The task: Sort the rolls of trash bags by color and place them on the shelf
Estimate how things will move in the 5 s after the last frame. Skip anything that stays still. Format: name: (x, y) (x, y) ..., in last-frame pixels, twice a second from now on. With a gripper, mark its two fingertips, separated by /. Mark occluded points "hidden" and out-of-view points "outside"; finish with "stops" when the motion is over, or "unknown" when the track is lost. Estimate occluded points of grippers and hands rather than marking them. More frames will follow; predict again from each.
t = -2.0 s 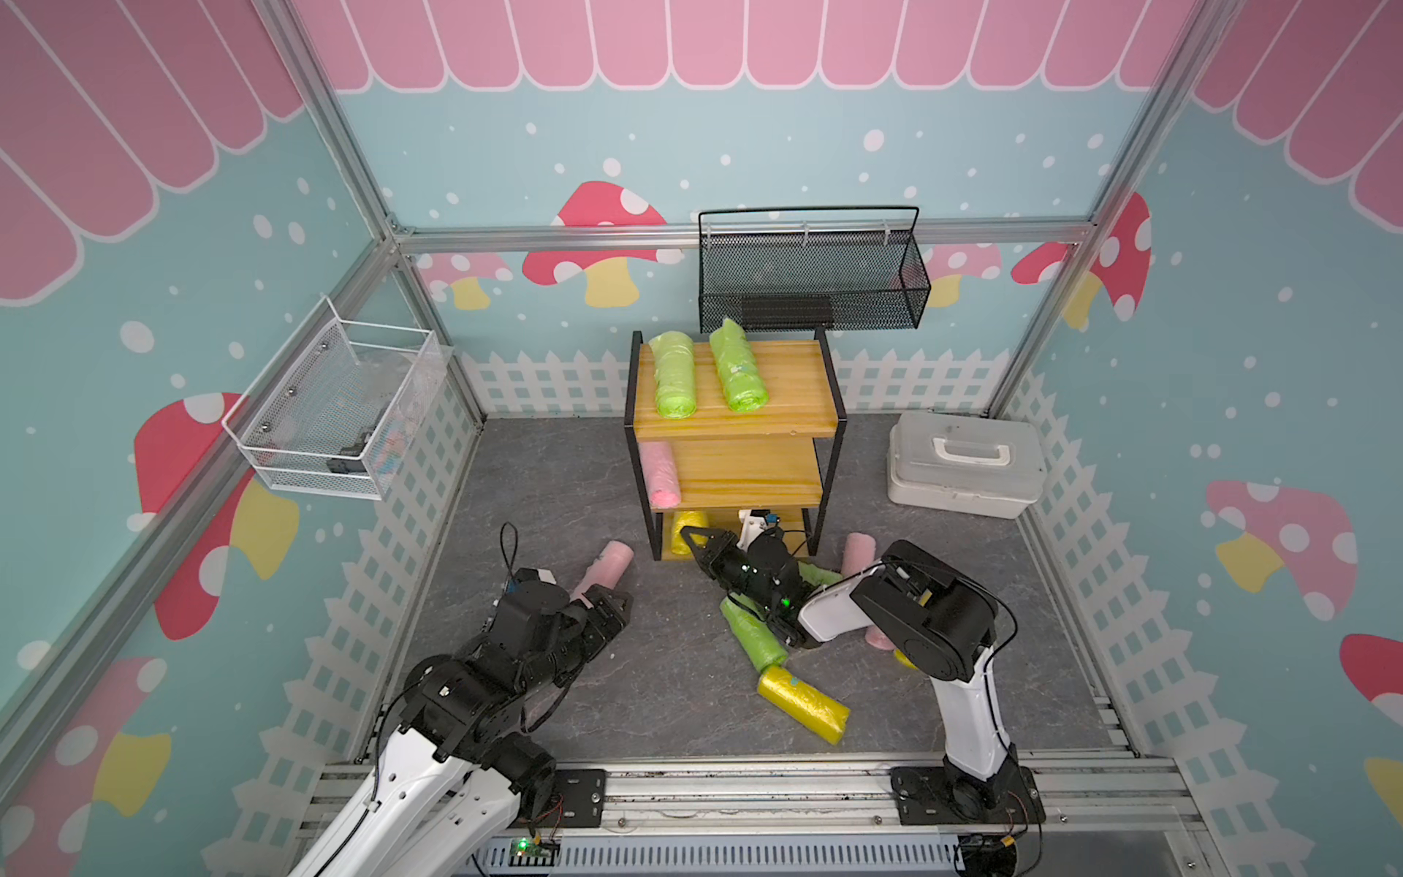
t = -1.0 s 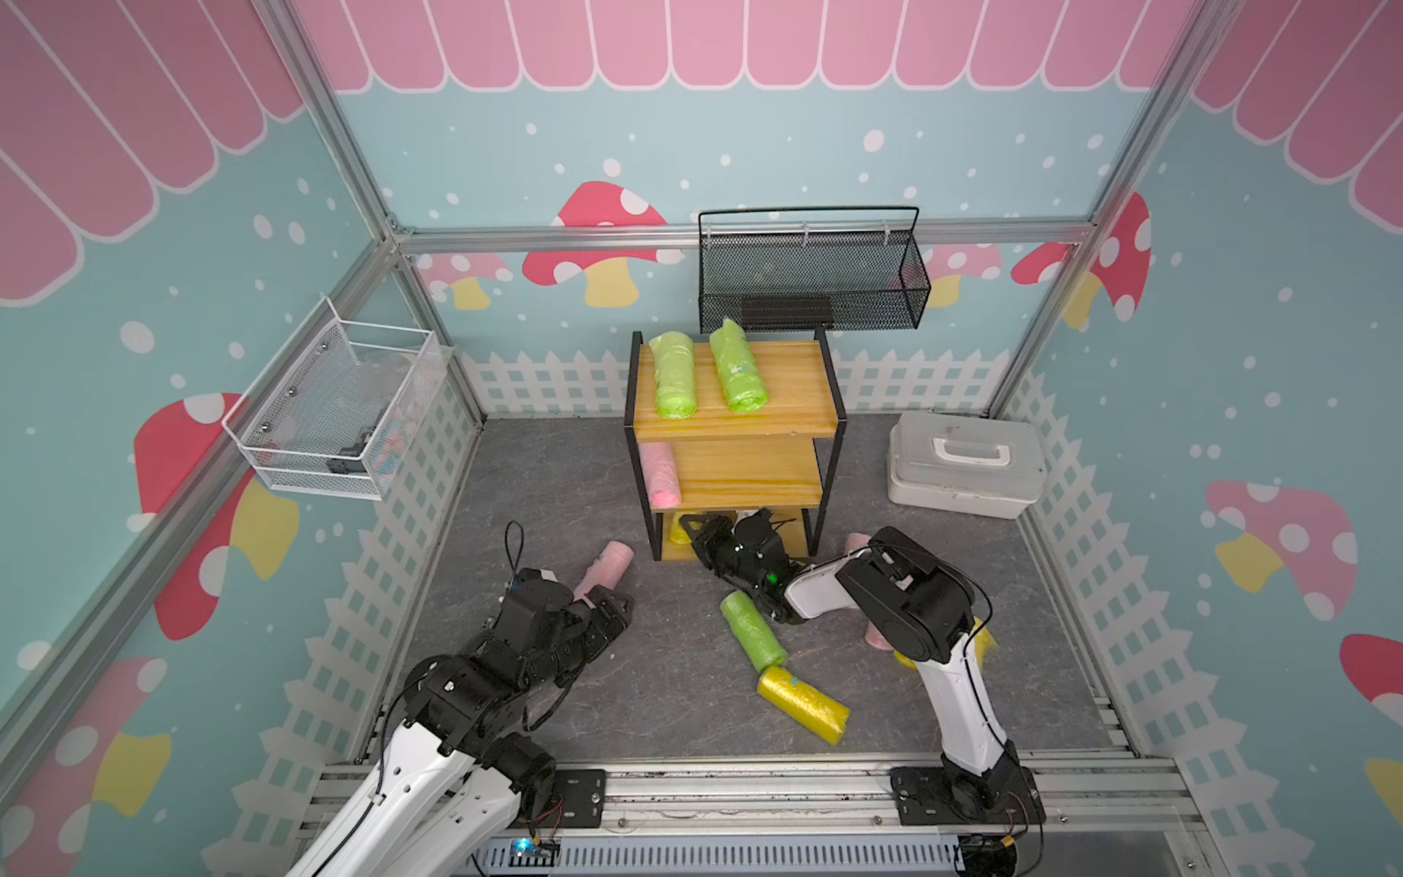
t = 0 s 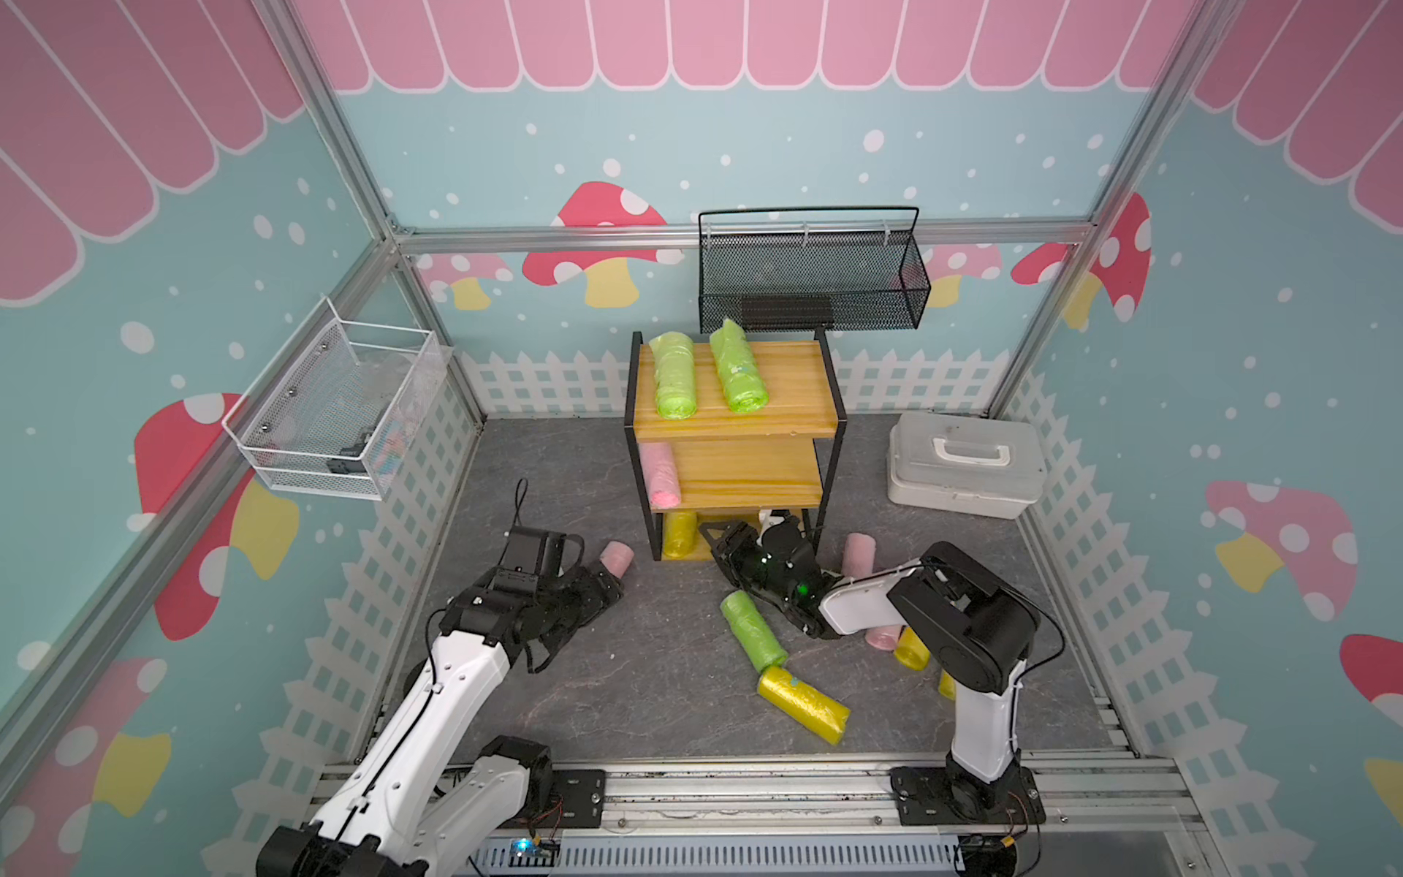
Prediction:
pink trash bag roll: (601, 579) (601, 579) (600, 580) (601, 585) (613, 599) (634, 621) (655, 630) (666, 626) (674, 616) (699, 568) (708, 511)
robot's left gripper: (579, 621)/(621, 586) (570, 563)/(616, 547) (580, 559)/(626, 553) (594, 572)/(623, 567) (599, 596)/(615, 589) (625, 601)/(639, 589) (648, 607)/(660, 593) (657, 601)/(668, 587) (660, 596)/(670, 582) (627, 592)/(665, 552) (601, 600)/(645, 563)
robot's right gripper: (702, 526)/(712, 547) (744, 546)/(761, 556) (854, 588)/(885, 583) (849, 616)/(885, 608) (835, 624)/(881, 610) (748, 636)/(787, 610) (672, 663)/(711, 631) (658, 657)/(696, 631) (663, 644)/(681, 633) (692, 606)/(702, 603) (694, 531)/(701, 534)

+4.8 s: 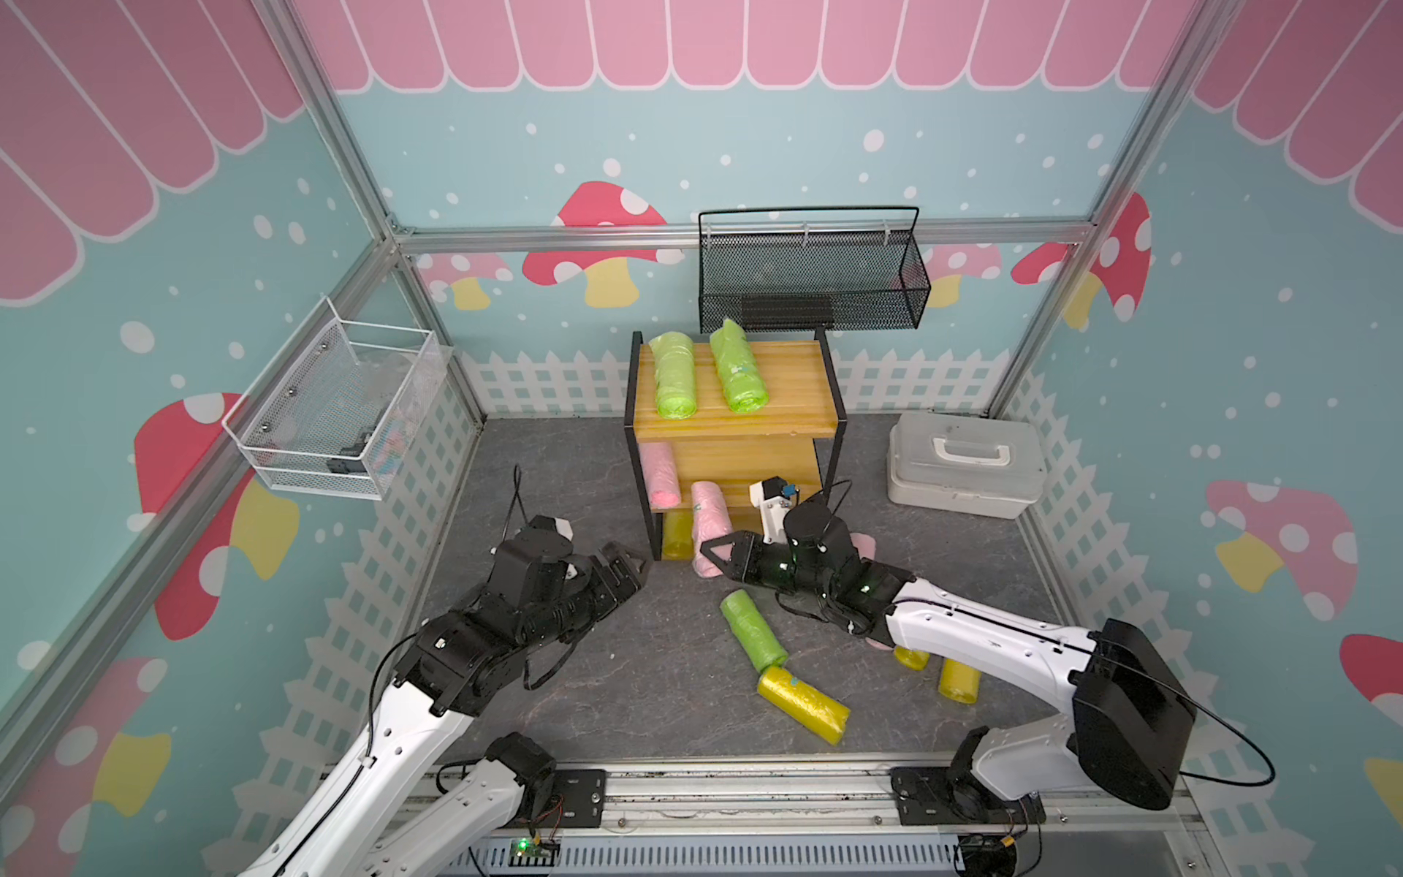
pink trash bag roll: (710, 528) (704, 476) stops
green trash bag roll: (752, 629) (752, 629) (752, 629) (752, 629) (752, 629) (752, 629) (752, 629) (753, 625) (748, 613) (736, 598) (712, 594)
robot's left gripper: (606, 596)/(649, 559) (599, 603)/(643, 567) (602, 606)/(647, 570) (603, 608)/(649, 572) (603, 616)/(649, 580) (611, 626)/(656, 590) (622, 635)/(666, 598) (631, 639)/(671, 600) (649, 629)/(683, 592) (683, 588)/(704, 563) (699, 583)/(715, 566)
robot's right gripper: (704, 547)/(712, 549) (695, 490)/(701, 495) (694, 476)/(701, 484) (699, 471)/(723, 487) (716, 524)/(744, 532) (751, 615)/(787, 611) (744, 657)/(781, 646) (754, 659)/(779, 651) (760, 644)/(776, 639) (736, 635)/(748, 631) (714, 630)/(723, 628)

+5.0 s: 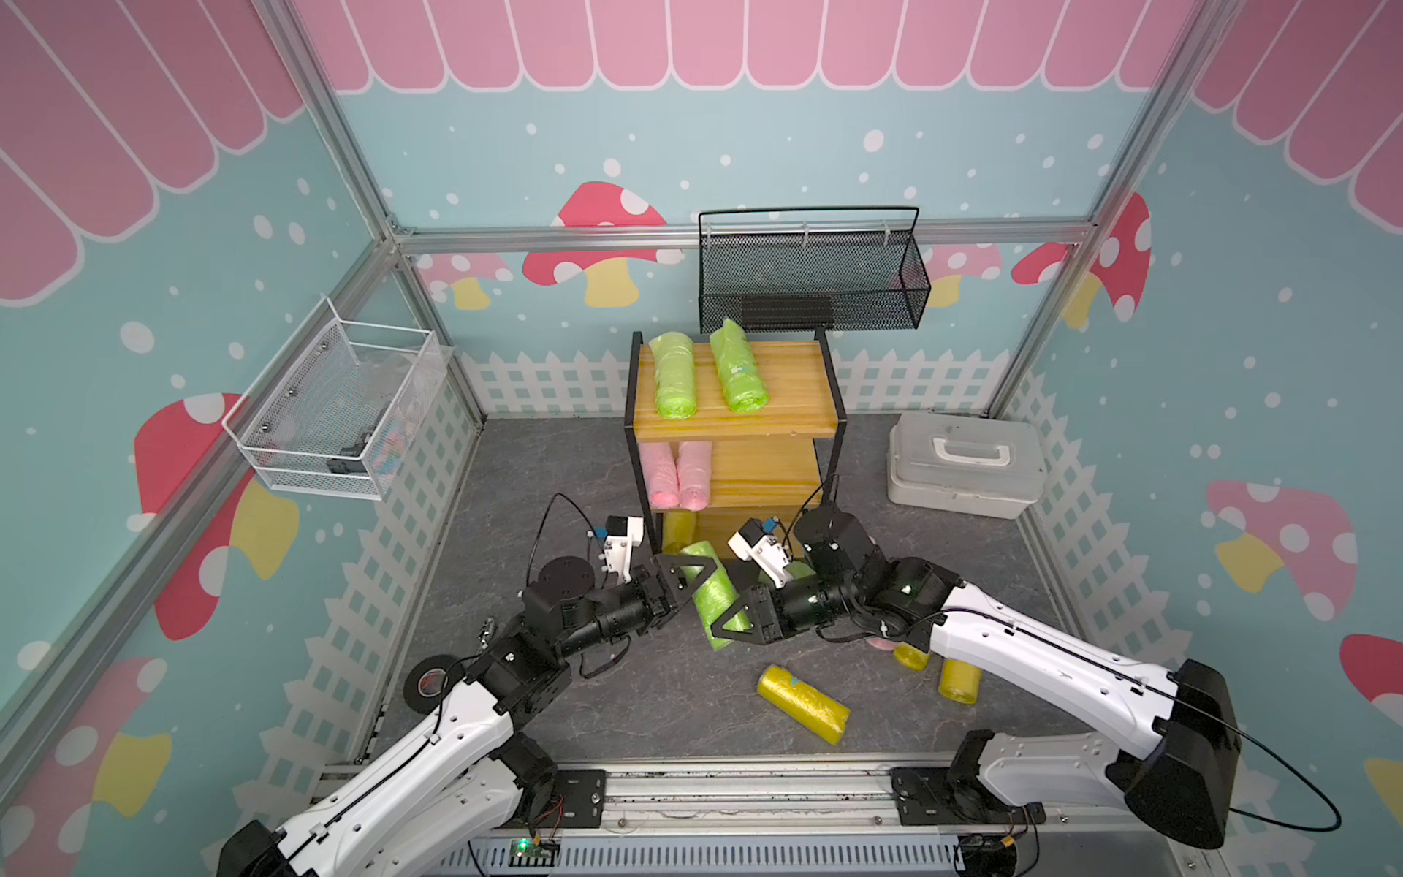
green trash bag roll: (712, 594) (715, 596) (710, 594) (708, 588) (716, 566) (744, 450) (772, 333) (767, 353) (763, 372) stops
robot's left gripper: (699, 583)/(715, 566) (711, 580)/(717, 574) (703, 583)/(707, 571) (700, 581)/(702, 568) (699, 584)/(702, 563) (610, 571)/(637, 535) (616, 604)/(654, 569) (625, 612)/(665, 580) (629, 615)/(670, 583) (630, 617)/(672, 584) (632, 626)/(674, 593)
robot's right gripper: (714, 630)/(723, 628) (706, 625)/(730, 620) (720, 617)/(752, 606) (710, 618)/(747, 610) (719, 610)/(723, 610) (754, 524)/(762, 522) (777, 363)/(786, 364) (788, 364)/(797, 366) (767, 383)/(781, 387) (767, 391)/(803, 392) (814, 491)/(849, 473)

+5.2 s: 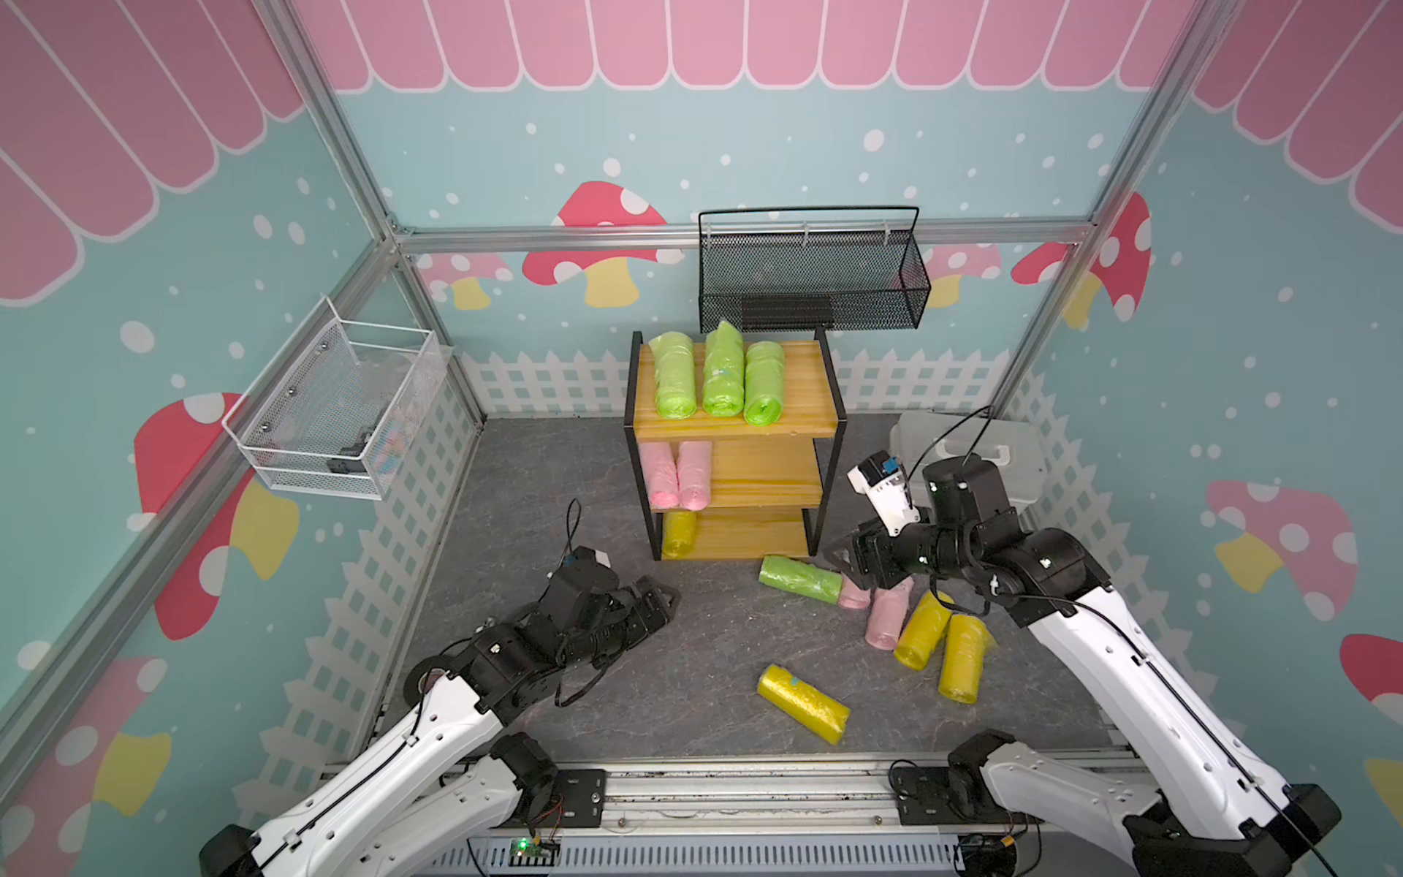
yellow trash bag roll: (802, 704) (802, 704) (802, 704) (797, 697) (787, 669) (755, 639) (744, 623) (743, 614) (743, 610) (744, 608) (737, 589)
robot's left gripper: (635, 628)/(678, 596) (654, 639)/(696, 607) (663, 640)/(701, 605) (661, 645)/(697, 608) (680, 633)/(713, 599) (732, 612)/(753, 599) (740, 608)/(750, 603) (741, 607)/(749, 601) (742, 598)/(749, 587) (738, 599)/(743, 588) (622, 578)/(652, 549)
robot's right gripper: (825, 551)/(859, 530) (803, 659)/(835, 644) (799, 714)/(835, 692) (796, 715)/(819, 701) (792, 691)/(802, 684) (748, 654)/(757, 649) (737, 639)/(745, 636) (742, 632)/(770, 620) (749, 640)/(780, 632) (744, 629)/(755, 628) (730, 617)/(741, 619)

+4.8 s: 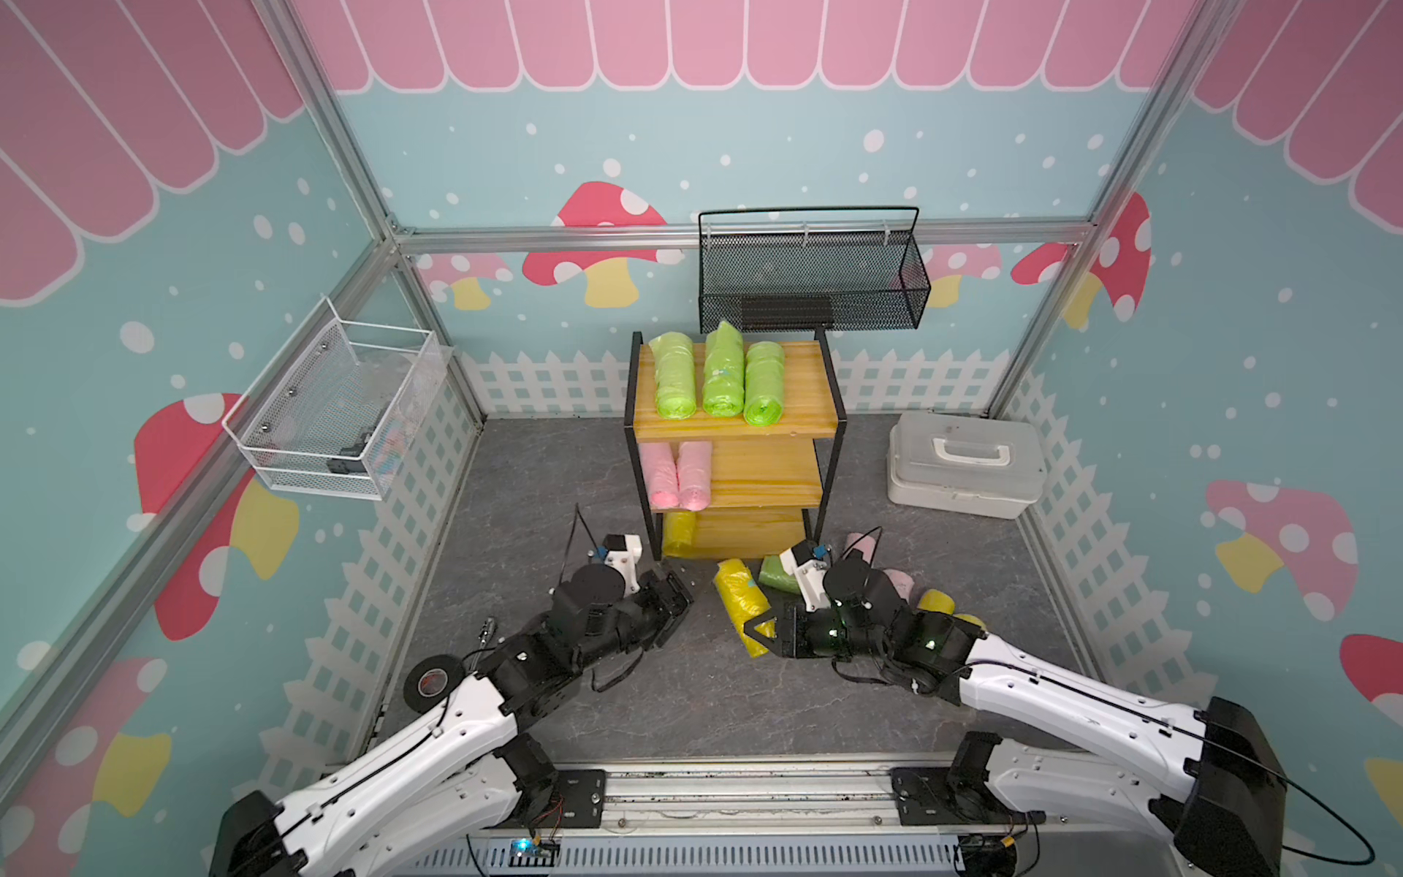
yellow trash bag roll: (745, 605) (725, 564) (710, 532) stops
robot's left gripper: (693, 600)/(717, 568) (599, 615)/(634, 587) (599, 626)/(636, 598) (604, 627)/(644, 600) (607, 628)/(646, 600) (609, 627)/(649, 598) (612, 629)/(653, 599) (618, 627)/(656, 596) stops
robot's right gripper: (746, 627)/(757, 628) (707, 587)/(715, 591) (704, 538)/(709, 545) (699, 518)/(707, 530) (705, 528)/(720, 549) (717, 560)/(739, 576) (766, 589)/(801, 570) (805, 600)/(848, 569) (791, 604)/(829, 576) (784, 606)/(821, 588) (778, 611)/(816, 601)

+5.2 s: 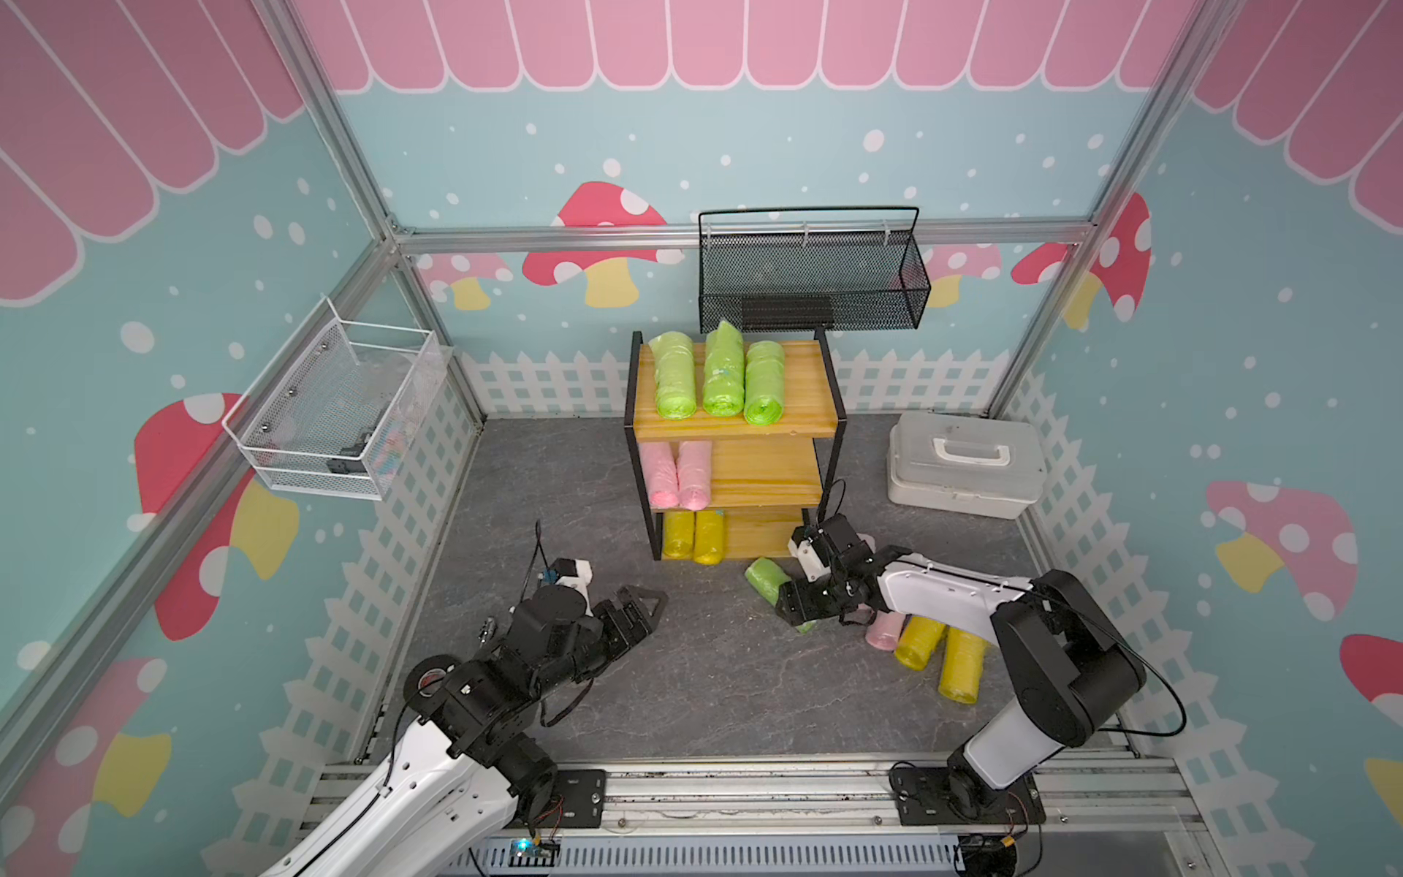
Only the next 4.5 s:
green trash bag roll: (780, 592) (774, 588) (765, 607) (767, 595) (745, 578) (735, 583) (734, 580) (723, 577) (718, 572) (717, 568)
robot's left gripper: (628, 629)/(665, 598) (631, 629)/(666, 599) (630, 631)/(665, 600) (667, 602)/(690, 582) (714, 574)/(727, 567) (724, 571)/(733, 565) (731, 567)/(734, 564) (719, 566)/(721, 560) (710, 565)/(711, 558) (708, 563)/(709, 556)
robot's right gripper: (778, 611)/(813, 603) (770, 616)/(797, 610) (764, 634)/(783, 629) (766, 627)/(782, 623) (743, 608)/(754, 606) (735, 618)/(745, 614) (734, 618)/(750, 613) (742, 613)/(763, 606) (737, 608)/(756, 605) (729, 601)/(744, 600)

